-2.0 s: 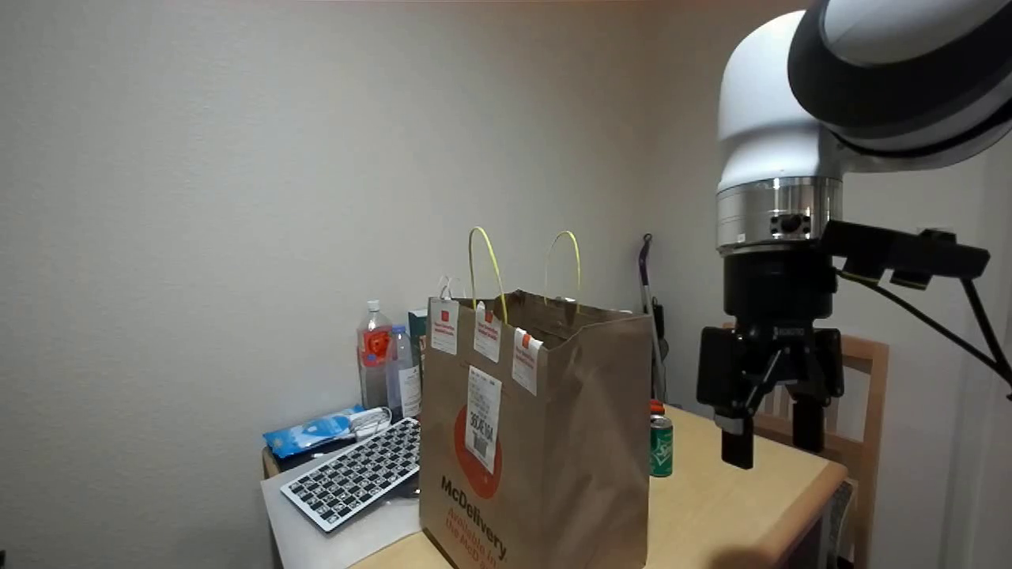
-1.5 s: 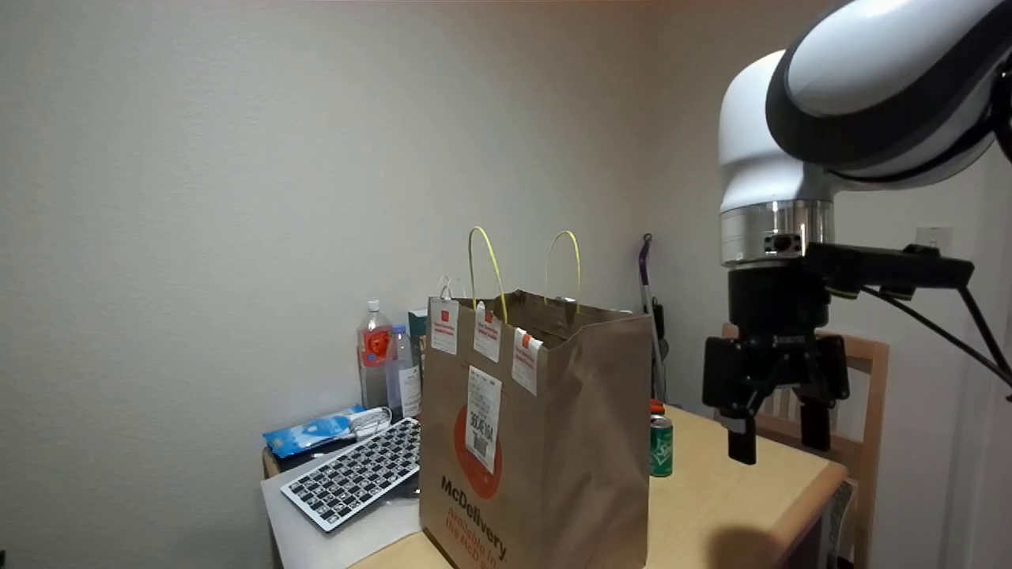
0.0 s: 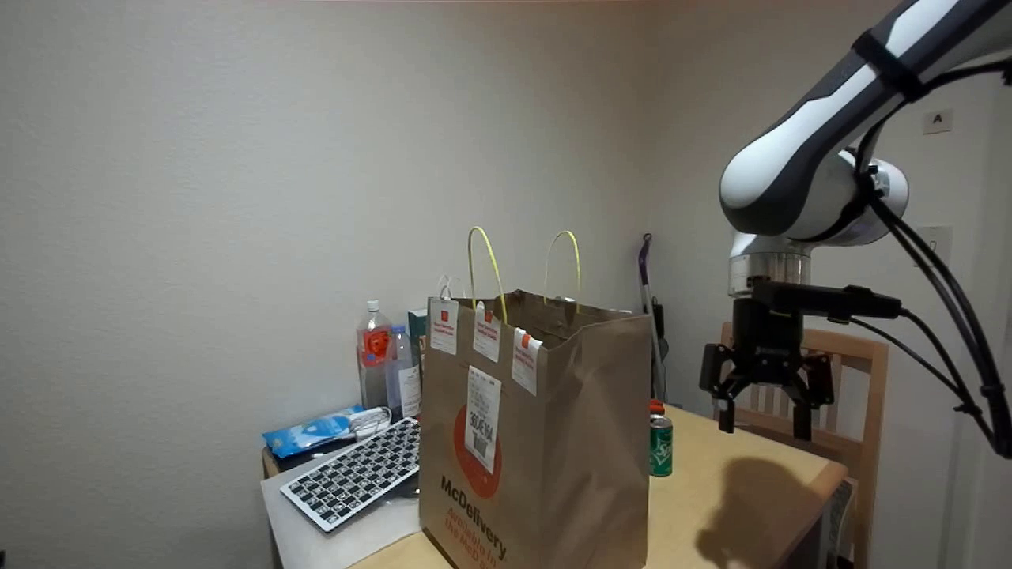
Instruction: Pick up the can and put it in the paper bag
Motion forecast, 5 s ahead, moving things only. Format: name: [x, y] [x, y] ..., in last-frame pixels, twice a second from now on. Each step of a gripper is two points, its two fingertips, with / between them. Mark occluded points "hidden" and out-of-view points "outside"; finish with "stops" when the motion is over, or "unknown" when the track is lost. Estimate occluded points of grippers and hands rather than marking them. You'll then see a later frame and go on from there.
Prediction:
gripper: [801, 440]/[731, 433] [785, 432]/[720, 426] [780, 429]/[716, 423] [756, 413]/[698, 408] [747, 406]/[691, 403] [734, 407]/[688, 410] [716, 412]/[675, 418] [705, 414]/[664, 419] [683, 417]/[646, 421] [673, 413]/[636, 417] [673, 428]/[636, 433]

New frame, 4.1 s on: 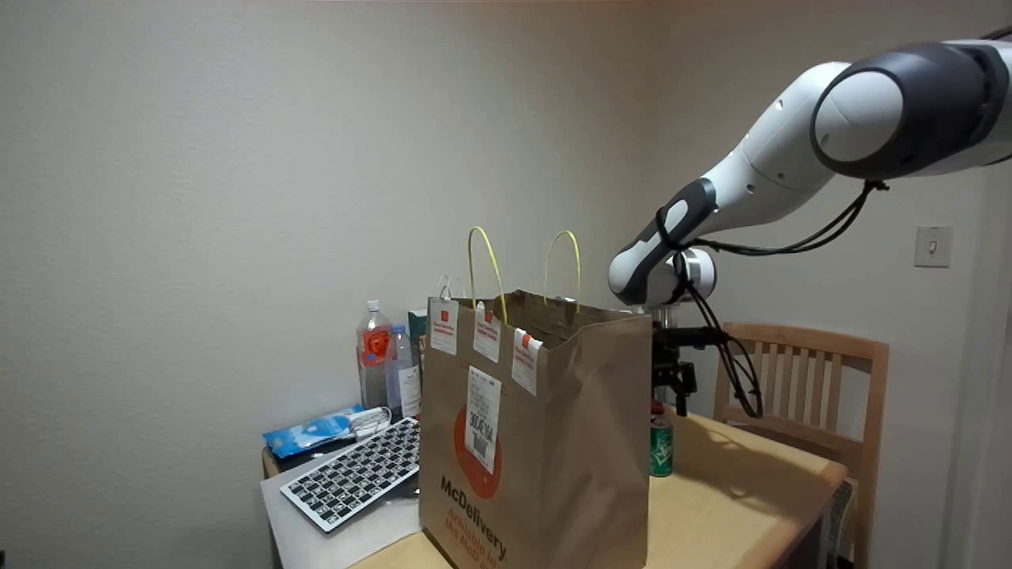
gripper: [682, 416]/[644, 420] [671, 415]/[634, 419] [674, 428]/[637, 434] [670, 431]/[633, 436] [675, 434]/[637, 439] [675, 439]/[645, 443] [667, 443]/[655, 445] [670, 441]/[650, 444] [676, 435]/[641, 439] stops

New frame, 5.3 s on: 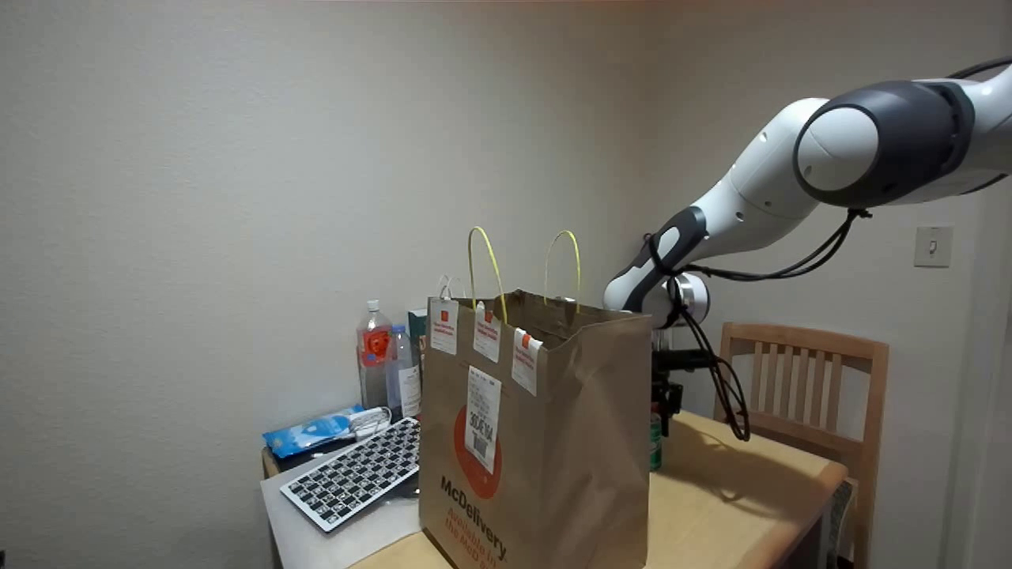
green soda can: [647, 443] [644, 441] hidden hidden hidden hidden hidden [621, 327] [624, 310] [627, 303] [635, 270]
gripper: [664, 435]/[638, 438] [659, 435]/[640, 438] [654, 424]/[635, 427] [650, 397]/[631, 399] [647, 399]/[628, 401] [634, 355]/[617, 359] [641, 341]/[624, 346] [632, 331]/[615, 335] [637, 304]/[619, 308] [638, 305]/[620, 309] [654, 262]/[639, 264]

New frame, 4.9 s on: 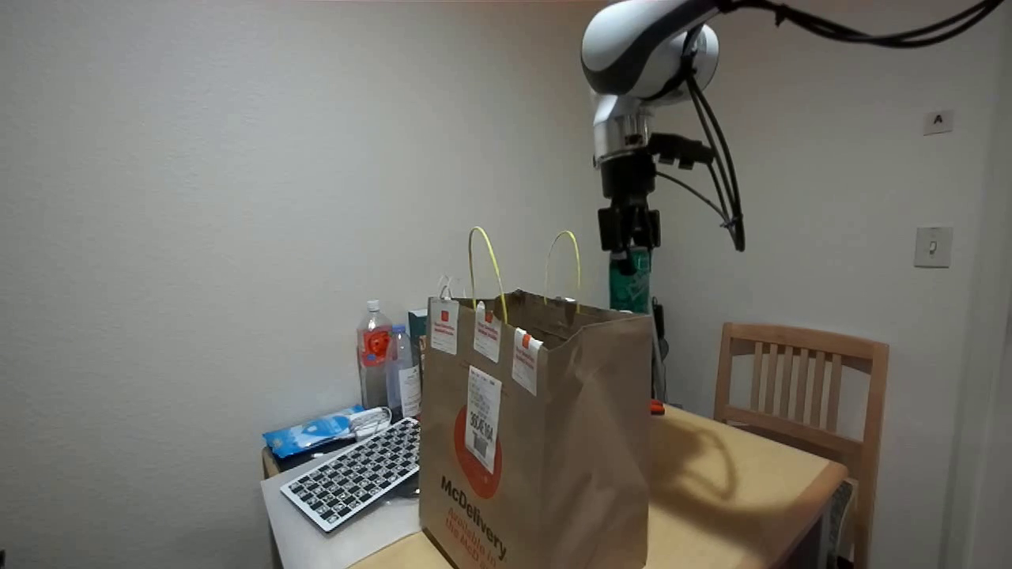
green soda can: [629, 283] [652, 235] [616, 224] [577, 215] [556, 242] [540, 276] [530, 305] [525, 329] [527, 337] hidden hidden
gripper: [644, 277]/[628, 280] [669, 227]/[656, 228] [655, 221]/[643, 222] [597, 203]/[586, 203] [551, 240]/[543, 243] [555, 263]/[547, 266] [541, 298]/[532, 304] [535, 323]/[526, 330] [542, 328]/[529, 339] [544, 322]/[525, 336] [547, 280]/[525, 290]

